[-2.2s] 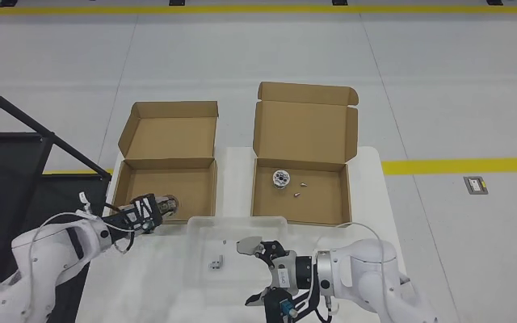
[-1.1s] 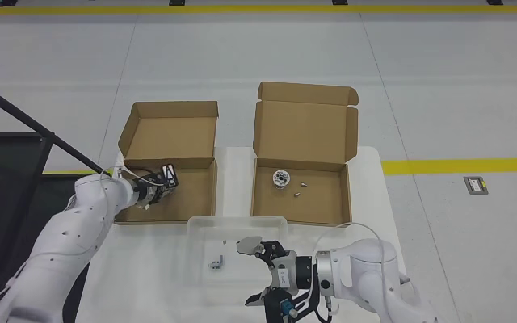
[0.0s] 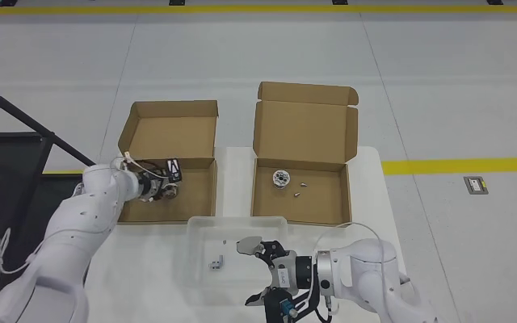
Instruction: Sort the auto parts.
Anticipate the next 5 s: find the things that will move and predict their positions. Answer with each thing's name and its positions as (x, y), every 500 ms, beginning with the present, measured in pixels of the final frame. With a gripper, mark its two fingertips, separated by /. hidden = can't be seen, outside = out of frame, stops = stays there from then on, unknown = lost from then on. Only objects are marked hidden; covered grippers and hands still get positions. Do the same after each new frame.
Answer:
left gripper: (170, 180)/(171, 199) (165, 178)/(166, 195) (199, 220)/(192, 238) (216, 242)/(204, 257) (223, 249)/(206, 259) (230, 256)/(209, 261) (233, 259)/(211, 262) (234, 259)/(213, 262) (233, 259)/(213, 261) (229, 259)/(212, 260) (228, 259)/(211, 260)
right gripper: (238, 246)/(245, 304) (238, 246)/(245, 304) (238, 246)/(245, 304) (238, 246)/(245, 304) (238, 246)/(245, 304) (238, 246)/(245, 304) (252, 238)/(255, 296) (275, 225)/(272, 282) (289, 217)/(282, 273) stops

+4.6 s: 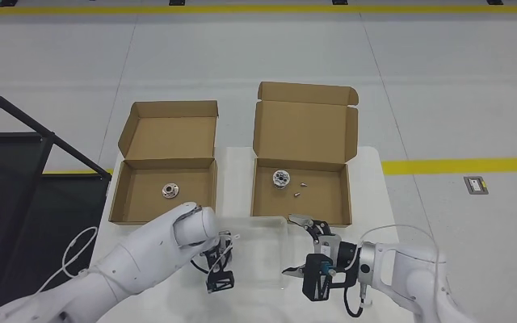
left gripper: (229, 259)/(212, 260) (228, 259)/(211, 259) (227, 259)/(211, 259) (226, 258)/(210, 258) (231, 255)/(211, 259) (236, 251)/(212, 260) (236, 248)/(214, 263) (235, 244)/(216, 266) (229, 243)/(214, 268) (221, 253)/(212, 268) (217, 259)/(213, 267)

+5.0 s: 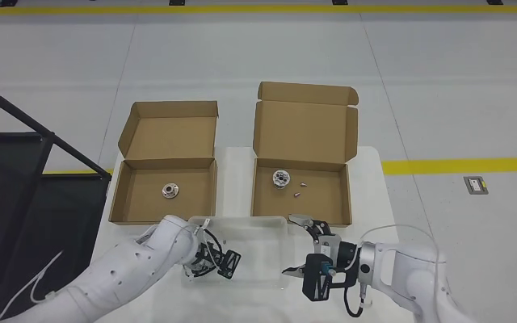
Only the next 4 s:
left gripper: (217, 259)/(213, 267) (203, 241)/(201, 249) (190, 223)/(189, 231) (177, 204)/(177, 212) (179, 207)/(178, 215) (183, 197)/(183, 204) (185, 191)/(185, 200) (187, 185)/(188, 196) (189, 181)/(190, 192)

